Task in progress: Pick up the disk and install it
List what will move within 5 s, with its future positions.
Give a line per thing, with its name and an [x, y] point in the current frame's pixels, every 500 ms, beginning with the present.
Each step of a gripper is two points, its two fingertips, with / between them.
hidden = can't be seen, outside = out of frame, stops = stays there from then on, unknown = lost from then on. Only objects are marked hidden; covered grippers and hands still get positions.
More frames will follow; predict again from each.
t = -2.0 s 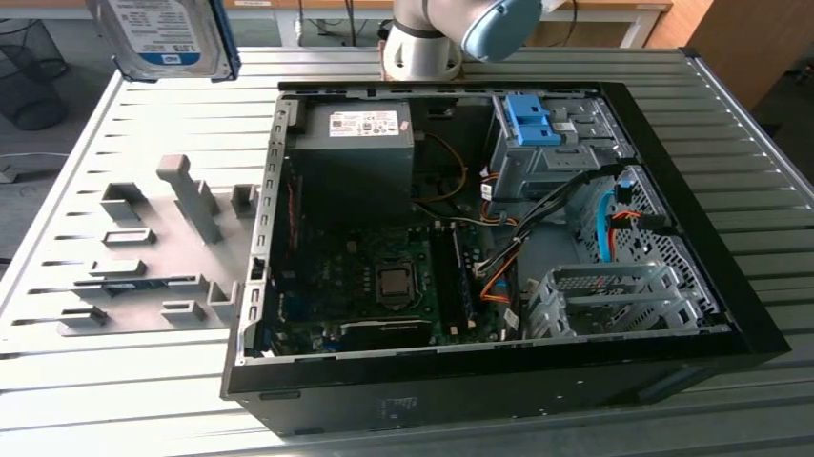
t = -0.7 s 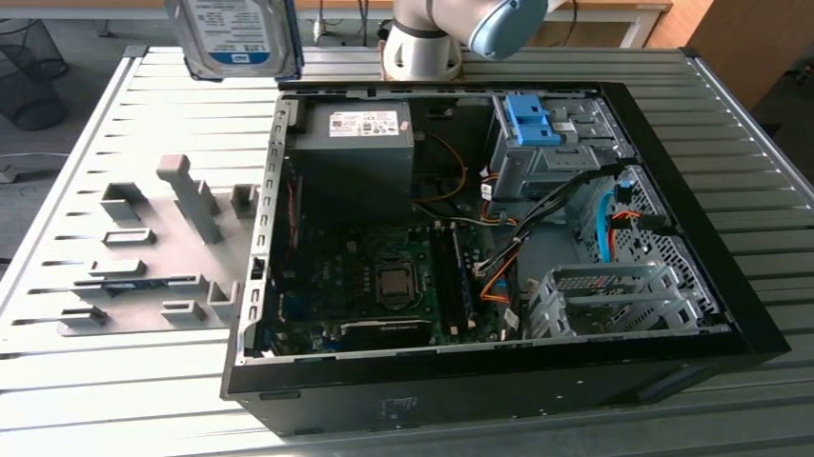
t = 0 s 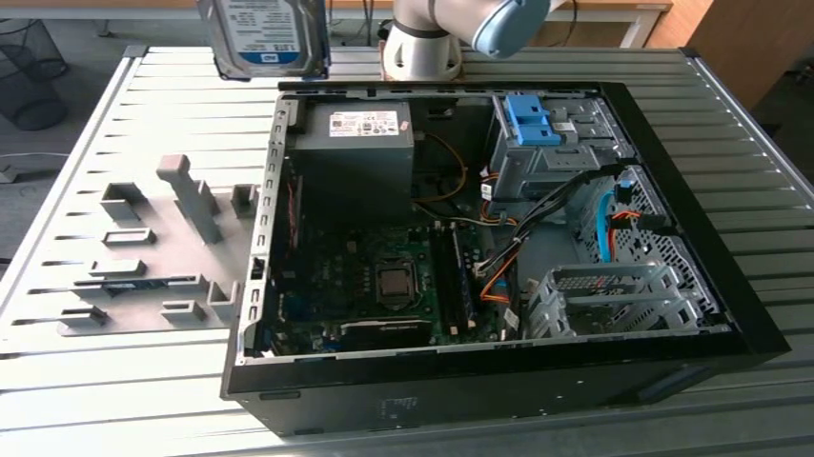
hard disk in blue caddy: [265, 4] [288, 4] [311, 4] [336, 4] [345, 4] [348, 4] [348, 5] [347, 12] [347, 20] [347, 28] [347, 36]

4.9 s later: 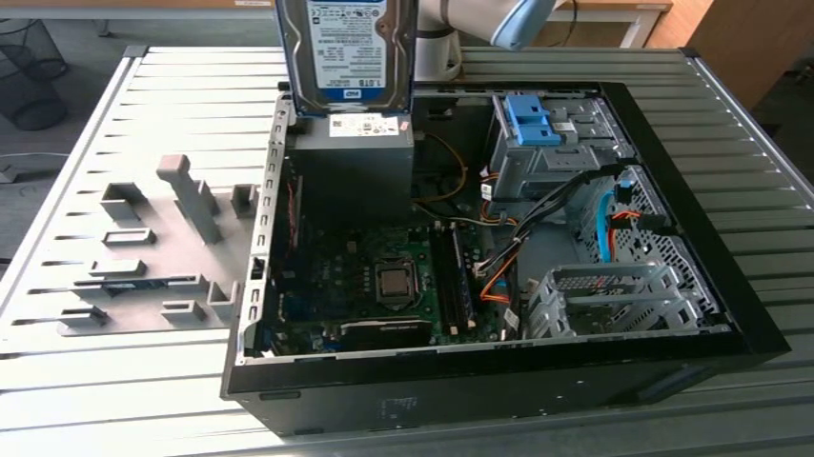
hard disk in blue caddy: [347, 34] [347, 42] [351, 49] [372, 48] [386, 44] [396, 42] [398, 44] [400, 46] [402, 48] [404, 50] [406, 59]
black two-finger gripper: outside outside [296, 9]/[298, 0] [320, 8]/[321, 0] [336, 6]/[338, 0] [348, 5]/[349, 0] [349, 8]/[350, 1] [350, 10]/[352, 1] [352, 12]/[353, 2] [353, 14]/[355, 2] [354, 24]/[355, 11]

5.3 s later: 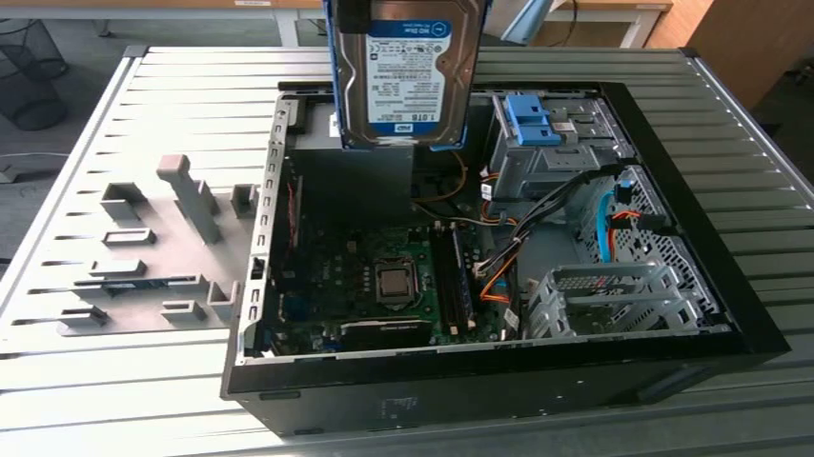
hard disk in blue caddy: [407, 66] [411, 83] [423, 90] [439, 93] [458, 94] [465, 102] [468, 112] [485, 119] [503, 126] [520, 134] [536, 142]
black two-finger gripper: [355, 32]/[355, 18] [355, 51]/[355, 36] [366, 60]/[366, 44] [383, 64]/[383, 49] [406, 66]/[405, 50] [413, 76]/[411, 60] [415, 88]/[413, 71] [434, 96]/[432, 80] [454, 105]/[452, 88] [474, 114]/[471, 97] [492, 123]/[488, 107]

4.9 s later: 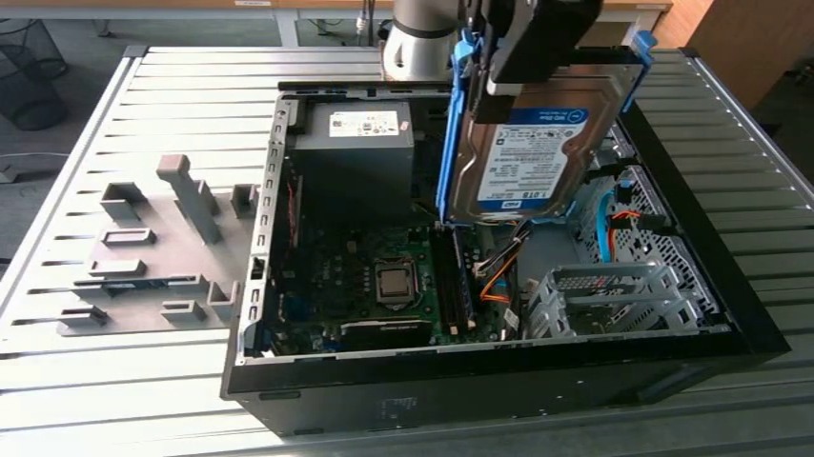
hard disk in blue caddy: [534, 140] [545, 151] [556, 162] [569, 171] [586, 178] [601, 186] [602, 186] [610, 187] [622, 188] [639, 190] [650, 193]
black two-finger gripper: [490, 121]/[486, 104] [499, 133]/[496, 116] [509, 146]/[505, 128] [523, 157]/[519, 139] [544, 165]/[539, 147] [561, 174]/[556, 156] [562, 175]/[557, 157] [571, 176]/[566, 158] [584, 177]/[579, 159] [607, 178]/[601, 161] [620, 182]/[614, 164]

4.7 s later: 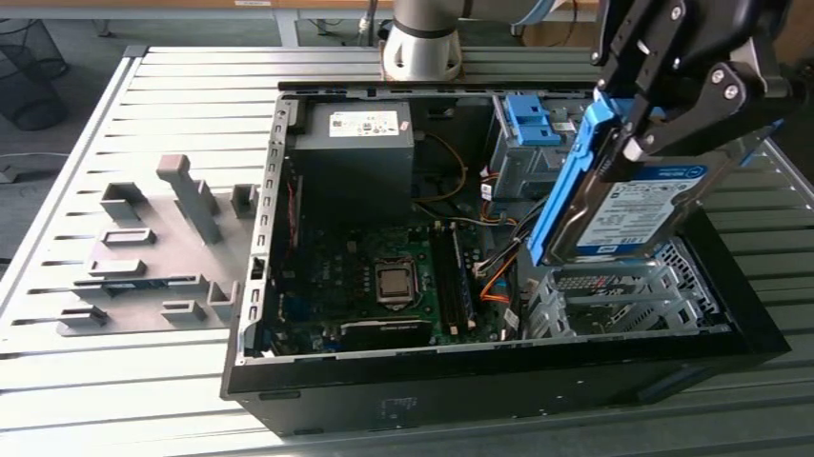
hard disk in blue caddy: [646, 190] [652, 194] [658, 198] [664, 203] [668, 213] [669, 216] [668, 220] [667, 223] [665, 226] [663, 229] [661, 232]
black two-finger gripper: [616, 179]/[609, 161] [624, 184]/[617, 166] [631, 189]/[625, 171] [639, 194]/[632, 176] [645, 207]/[639, 189] [647, 210]/[641, 192] [648, 213]/[642, 196] [646, 217]/[640, 199] [645, 221]/[638, 203] [643, 224]/[637, 206] [640, 227]/[634, 209]

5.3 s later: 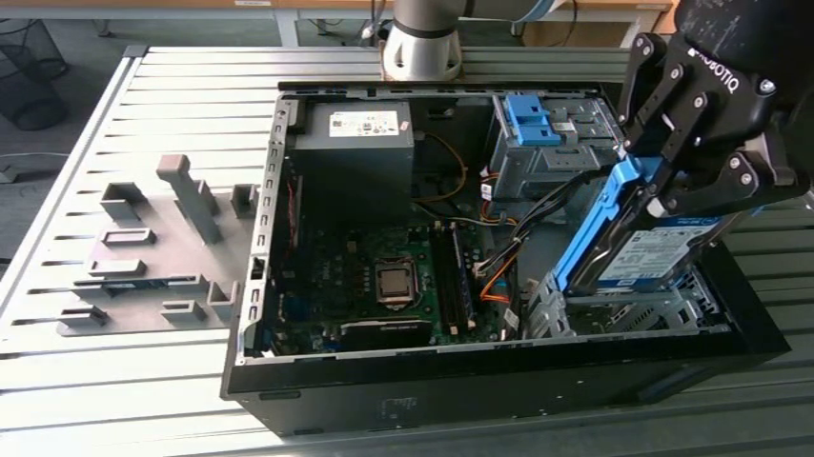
hard disk in blue caddy: [660, 234] [656, 238] [652, 241] [650, 242] [650, 242] [598, 306] stops
black two-finger gripper: [639, 228]/[632, 211] [635, 233]/[629, 215] [632, 237]/[626, 220] [631, 239]/[625, 220] [631, 240]/[625, 220] [626, 248]/[604, 206] [617, 248]/[607, 227] [610, 248]/[605, 238] [604, 250]/[600, 241] stops

